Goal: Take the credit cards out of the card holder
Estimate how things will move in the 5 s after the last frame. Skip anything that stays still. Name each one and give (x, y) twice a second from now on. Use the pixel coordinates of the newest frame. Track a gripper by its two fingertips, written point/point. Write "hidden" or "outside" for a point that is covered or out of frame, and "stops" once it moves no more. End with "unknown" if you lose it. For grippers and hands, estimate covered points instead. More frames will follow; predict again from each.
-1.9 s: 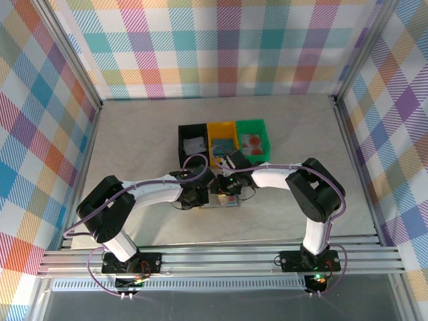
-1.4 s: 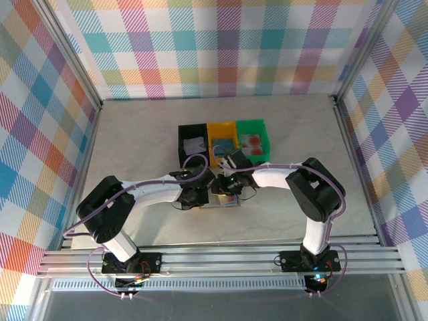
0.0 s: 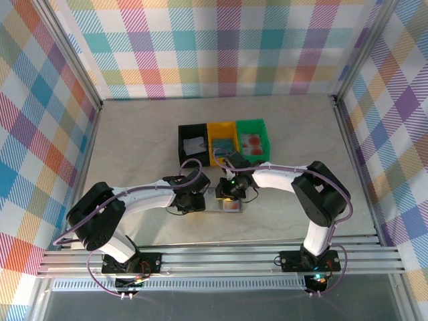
robot's right gripper: (218, 197)/(222, 198) (216, 197)/(220, 198) (215, 197)/(219, 197) (214, 195)/(218, 195) (214, 194)/(219, 194) (213, 193)/(217, 194) (211, 194)/(215, 194) (209, 195)/(213, 195) stops

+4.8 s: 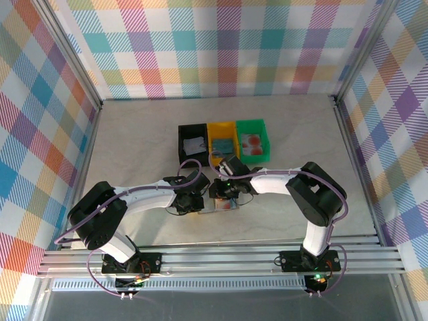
robot's right gripper: (209, 196)/(211, 197) (209, 197)/(211, 197) (209, 199)/(212, 199) (211, 199)/(211, 199) (213, 201)/(213, 201) (213, 204)/(216, 205) (216, 205)/(220, 206) (215, 207)/(220, 208) (214, 204)/(218, 205) stops

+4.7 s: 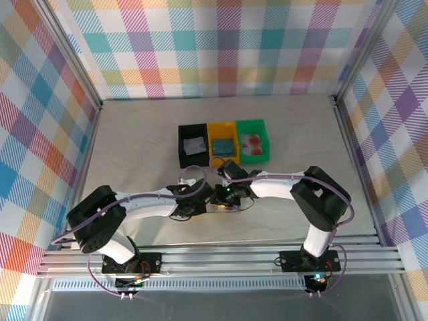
robot's left gripper: (194, 211)/(198, 210) (194, 211)/(198, 210) (194, 211)/(198, 210) (194, 211)/(198, 210) (194, 211)/(197, 210) (194, 210)/(199, 209) (194, 218)/(202, 217) (188, 218)/(199, 216) stops
robot's right gripper: (212, 203)/(216, 204) (213, 202)/(216, 203) (211, 202)/(214, 203) (209, 203)/(212, 204) (218, 201)/(221, 201) (218, 197)/(222, 198) (213, 187)/(217, 188) (214, 189)/(218, 189) (215, 190)/(219, 190) (212, 190)/(216, 190) (211, 190)/(214, 191)

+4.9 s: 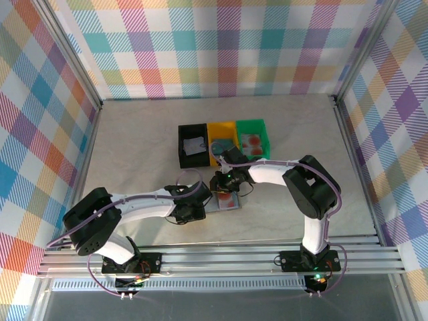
robot's left gripper: (186, 219)/(198, 216) (186, 218)/(198, 215) (181, 215)/(194, 212) (184, 203)/(197, 199) (185, 208)/(198, 205) (185, 210)/(195, 207) stops
robot's right gripper: (211, 190)/(214, 191) (213, 193)/(217, 193) (216, 195)/(219, 195) (216, 200)/(220, 201) stops

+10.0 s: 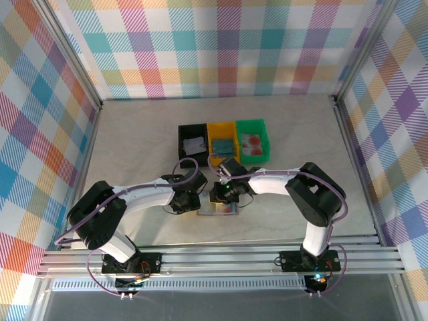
robot's right gripper: (211, 202)/(212, 202) (211, 202)/(212, 202) (211, 202)/(211, 202) (211, 202)/(211, 202) (211, 201)/(211, 201) (211, 200)/(211, 200) (214, 203)/(214, 203) (216, 199)/(216, 199) (221, 200)/(221, 200) stops

